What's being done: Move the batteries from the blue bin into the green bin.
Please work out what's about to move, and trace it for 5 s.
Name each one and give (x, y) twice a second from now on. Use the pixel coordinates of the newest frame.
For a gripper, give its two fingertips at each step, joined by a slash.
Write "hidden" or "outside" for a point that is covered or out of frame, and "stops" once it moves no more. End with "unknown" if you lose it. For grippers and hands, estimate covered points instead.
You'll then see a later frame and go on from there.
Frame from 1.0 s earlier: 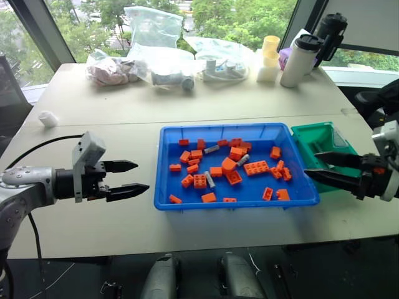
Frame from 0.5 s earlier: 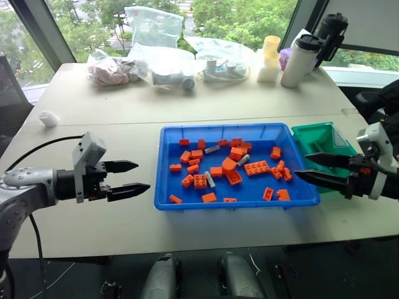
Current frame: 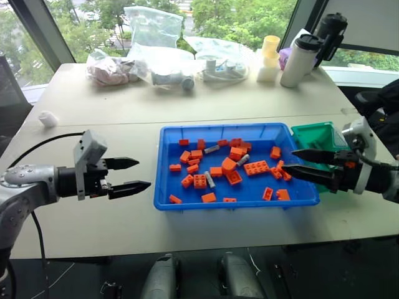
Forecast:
gray battery: (209, 179) (209, 179) (209, 179) (217, 174) (261, 153) (305, 133) (329, 132) (314, 145) hidden hidden (312, 145)
gray battery: (212, 149) (212, 149) (211, 148) (210, 148) (212, 148) (213, 148) (207, 148) (207, 148) (207, 148) (207, 148) (212, 136)
orange square studded brick: (200, 181) (200, 181) (200, 181) (199, 180) (198, 179) (197, 178) (191, 178) stops
small orange brick: (216, 171) (216, 171) (215, 170) (213, 169) (214, 168) (214, 167) (208, 166) stops
left gripper: (140, 163)/(152, 184) (136, 164)/(143, 193) (138, 165)/(147, 195) (145, 157)/(155, 186) (162, 150)/(173, 177) (180, 143)/(191, 168) (190, 141)/(199, 166) (171, 133)/(183, 158) (141, 136)/(153, 160) (138, 144)/(150, 169) (142, 143)/(156, 167)
right gripper: (291, 153)/(281, 167) (214, 167)/(206, 185) (212, 176)/(202, 191) (219, 171)/(212, 182) (263, 151)/(256, 160) (307, 132)/(300, 137) (330, 132)/(324, 136) (320, 114)/(309, 116) (231, 119)/(223, 135) (210, 135)/(205, 151) (211, 130)/(207, 143)

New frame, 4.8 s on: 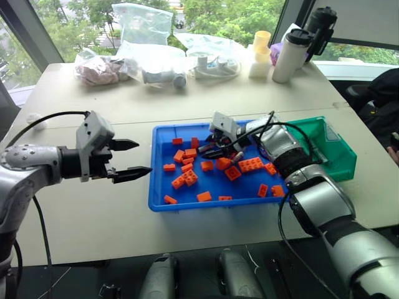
gray battery: (206, 148) (220, 118) (285, 113) (323, 131) hidden hidden hidden hidden hidden hidden hidden
gray battery: (238, 158) (240, 158) (239, 157) (239, 157) (240, 157) (242, 157) (243, 157) (243, 157) (242, 158) (244, 155) (265, 154)
orange hollow square brick: (233, 173) (235, 173) (235, 173) (234, 173) (235, 173) (236, 173) (238, 173) (238, 173) (245, 177) (249, 179) (249, 179)
left gripper: (140, 145)/(153, 169) (146, 139)/(160, 164) (177, 133)/(189, 159) (196, 133)/(205, 161) (190, 135)/(200, 162) (180, 134)/(191, 161) (172, 134)/(183, 160) (172, 133)/(183, 160) (172, 133)/(183, 159) (173, 133)/(184, 159) (183, 132)/(193, 159)
right gripper: (205, 141)/(201, 156) (221, 114)/(215, 122) (286, 111)/(280, 115) (325, 126)/(319, 129) (306, 137)/(298, 143) (273, 146)/(263, 155) (247, 153)/(236, 166) (246, 152)/(236, 165) (245, 154)/(234, 163) (245, 153)/(236, 158) (265, 147)/(257, 152)

